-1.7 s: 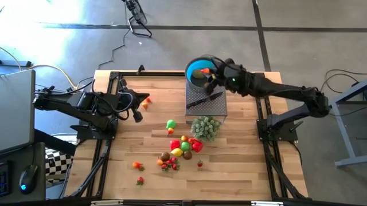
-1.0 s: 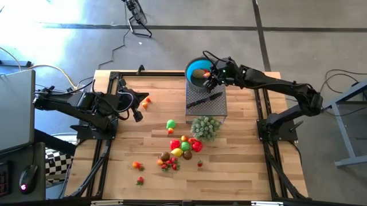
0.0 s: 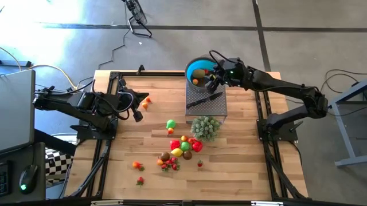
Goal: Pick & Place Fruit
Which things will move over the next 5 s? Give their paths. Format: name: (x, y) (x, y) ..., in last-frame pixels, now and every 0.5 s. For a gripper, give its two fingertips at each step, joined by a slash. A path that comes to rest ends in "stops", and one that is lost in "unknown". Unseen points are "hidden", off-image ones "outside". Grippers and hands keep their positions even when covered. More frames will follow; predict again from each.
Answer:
robot's left gripper: (149, 94)/(149, 94) (149, 94)/(149, 94) (151, 98)/(151, 98) (152, 102)/(152, 102) (155, 108)/(155, 108) (160, 116)/(160, 116) stops
robot's right gripper: (204, 76)/(208, 72) (203, 79)/(205, 76) (198, 88)/(200, 87) (199, 103)/(199, 103) (202, 126)/(202, 125) (204, 138)/(204, 138) (205, 146)/(205, 146) (203, 155)/(203, 155) (208, 159)/(208, 159) (205, 162)/(209, 159) (199, 164)/(202, 161)

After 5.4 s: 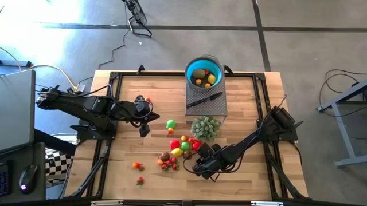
red strawberry: hidden hidden hidden hidden hidden hidden hidden (195, 120) (199, 94) (204, 79) hidden
robot's left gripper: (160, 116)/(160, 116) (160, 116)/(160, 116) (160, 116)/(160, 116) (160, 116)/(160, 116) (160, 116)/(160, 116) (160, 116)/(160, 116) (160, 116)/(160, 116) (159, 116)/(159, 116) (160, 109)/(160, 109) stops
robot's right gripper: (196, 161)/(200, 158) (196, 159)/(199, 157) (196, 159)/(199, 157) (197, 158)/(197, 158) (195, 158)/(195, 158) (193, 150)/(193, 150) (194, 140)/(194, 140) (192, 114)/(192, 114) (198, 87)/(198, 87) (203, 73)/(203, 73) (205, 72)/(205, 72)

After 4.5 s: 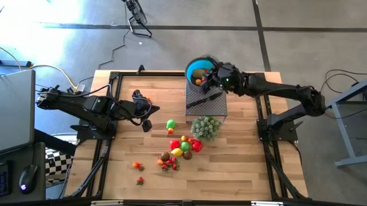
robot's left gripper: (160, 108)/(160, 108) (160, 108)/(160, 108) (160, 108)/(160, 108) (160, 108)/(160, 108) (160, 108)/(160, 108) (160, 108)/(160, 108) (158, 108)/(158, 108) (154, 107)/(154, 107) (143, 101)/(143, 101) (140, 102)/(140, 102) (133, 100)/(133, 100)
robot's right gripper: (203, 73)/(203, 73) (205, 72)/(205, 72) (205, 73)/(205, 73) (203, 74)/(205, 72) (199, 74)/(201, 73) (201, 77)/(201, 76) (198, 85)/(199, 84) (203, 96)/(203, 96) stops

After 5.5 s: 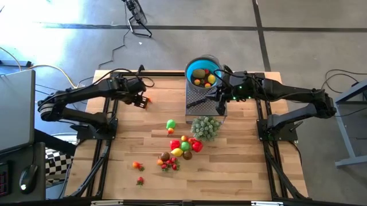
robot's left gripper: (132, 99)/(139, 101) (131, 99)/(141, 102) (135, 102)/(144, 106) (137, 103)/(146, 104) (138, 102)/(147, 103) (139, 103)/(149, 104) (141, 105)/(150, 106) (141, 106)/(148, 106) (141, 107)/(146, 107) (144, 110)/(148, 111) (159, 101)/(162, 102)

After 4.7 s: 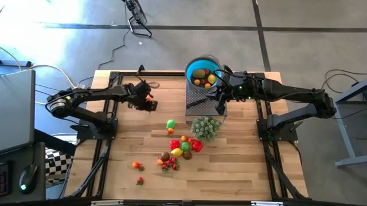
small yellow-orange fruit: hidden hidden (169, 76) (173, 78) (176, 83) (177, 83) (179, 84) (179, 86) (179, 86) (182, 82) (192, 74)
robot's left gripper: (149, 110)/(153, 110) (165, 92)/(167, 94) (172, 75)/(173, 79) (177, 79)/(177, 84) (180, 80)/(180, 86) (181, 81)/(181, 87) (183, 83)/(183, 89) (183, 83)/(183, 89) (183, 82)/(183, 89) (183, 80)/(183, 90) (182, 76)/(183, 86)
robot's right gripper: (206, 95)/(206, 95) (206, 95)/(206, 95) (201, 93)/(201, 93) (190, 90)/(190, 90) (187, 91)/(187, 88) (179, 96)/(180, 88) (179, 95)/(180, 90) (179, 93)/(179, 92) (179, 93)/(179, 93) (181, 89)/(181, 89) (195, 79)/(195, 79)

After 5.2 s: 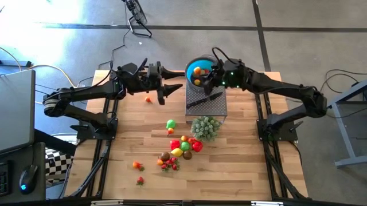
small yellow-orange fruit: (197, 71) (198, 73) (198, 74) (199, 78) (200, 82) (200, 86) stops
robot's left gripper: (181, 74)/(183, 84) (179, 68)/(181, 77) (179, 69)/(182, 78) (179, 69)/(182, 78) (178, 69)/(180, 78) (166, 68)/(170, 76) (143, 78)/(151, 81) (138, 90)/(147, 93) (141, 96)/(149, 100) (136, 98)/(142, 101) (131, 92)/(134, 94)
robot's right gripper: (198, 77)/(198, 77) (201, 76)/(201, 76) (202, 80)/(202, 80) (205, 80)/(205, 80) (205, 79)/(207, 77) (208, 75)/(208, 75) (207, 79)/(207, 79) stops

